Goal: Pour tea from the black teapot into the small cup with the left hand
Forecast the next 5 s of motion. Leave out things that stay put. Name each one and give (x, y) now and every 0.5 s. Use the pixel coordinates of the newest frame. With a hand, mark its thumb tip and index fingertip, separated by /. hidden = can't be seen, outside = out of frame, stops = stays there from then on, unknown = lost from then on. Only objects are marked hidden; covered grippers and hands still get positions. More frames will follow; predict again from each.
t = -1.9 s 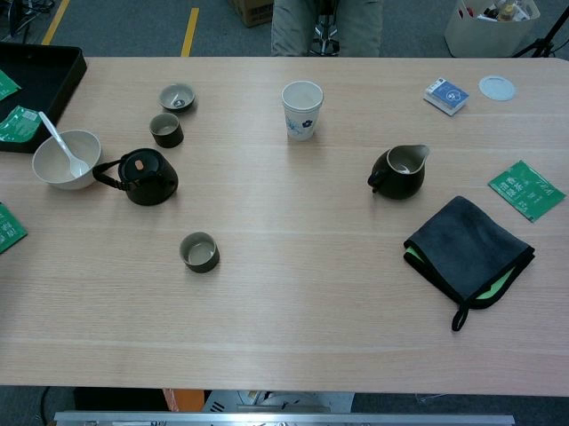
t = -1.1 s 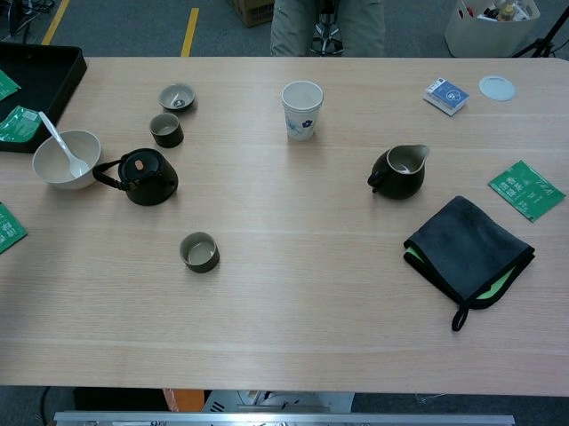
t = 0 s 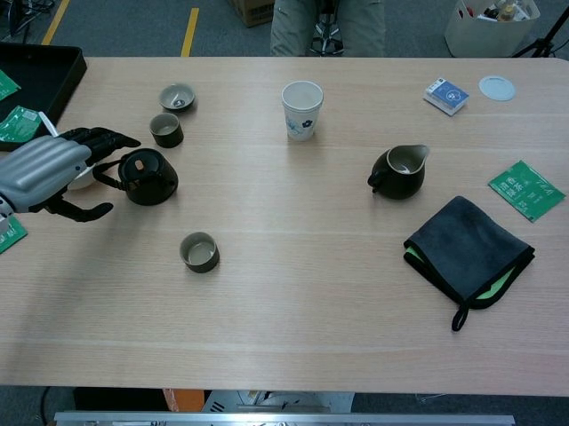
black teapot: (143, 177) (143, 177) (145, 175) (145, 174) (148, 176) (156, 178) (155, 178) (155, 178) (155, 179) (154, 180) (151, 183)
left robot hand: (112, 205)/(140, 144) (114, 195)/(138, 141) (115, 156)/(134, 105) (123, 163)/(158, 111) (144, 162)/(172, 119) (149, 172)/(180, 145) (139, 177)/(180, 147) (152, 172)/(184, 124) (178, 170)/(174, 150) (177, 165)/(166, 155) (172, 171)/(158, 160)

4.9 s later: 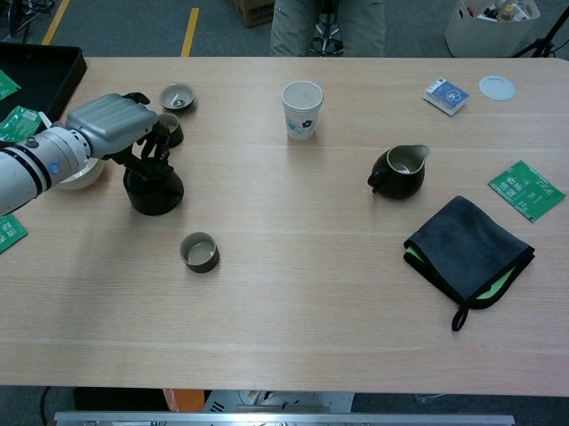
black teapot: (153, 181) (146, 193) (141, 200) (142, 200) (148, 192) (141, 184) (135, 182) (125, 170) (116, 159) (116, 156) (124, 167)
left robot hand: (172, 169)/(158, 158) (172, 179)/(157, 169) (172, 184)/(153, 175) (172, 185)/(149, 174) (151, 193)/(149, 176) (142, 183)/(144, 168) (158, 157)/(138, 155) (157, 130)/(126, 138) (137, 117)/(115, 127) (129, 117)/(114, 125) (142, 142)/(125, 146)

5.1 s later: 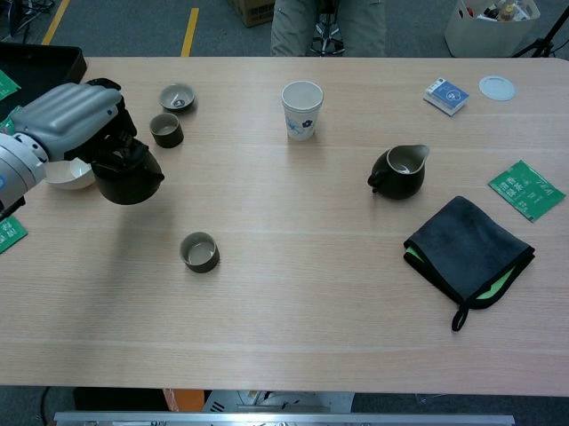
black teapot: (126, 170) (131, 193) (136, 201) (147, 205) (152, 206) (155, 207) (155, 208) (154, 209) (155, 208) (160, 198) (162, 189)
left robot hand: (145, 148)/(127, 151) (152, 179)/(135, 179) (162, 193)/(145, 189) (176, 205)/(158, 197) (184, 209)/(166, 201) (188, 211)/(169, 202) (188, 212)/(170, 204) (187, 212)/(169, 204) (185, 206)/(168, 197) (182, 187)/(166, 184) (177, 172)/(163, 170)

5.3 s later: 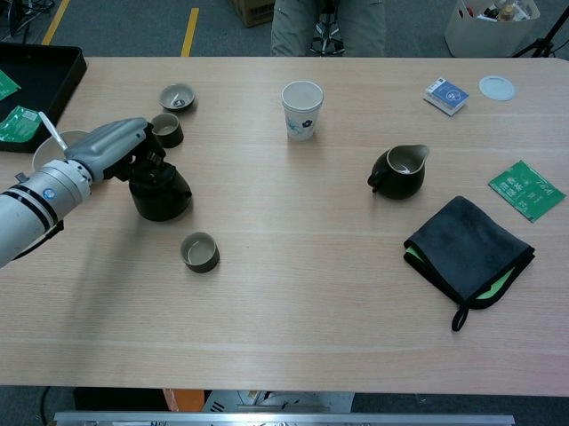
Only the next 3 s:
left robot hand: (172, 169)/(158, 162) (168, 175)/(156, 167) (172, 176)/(162, 169) (169, 161)/(169, 149) (128, 138)/(138, 110) (72, 128)/(84, 84) outside

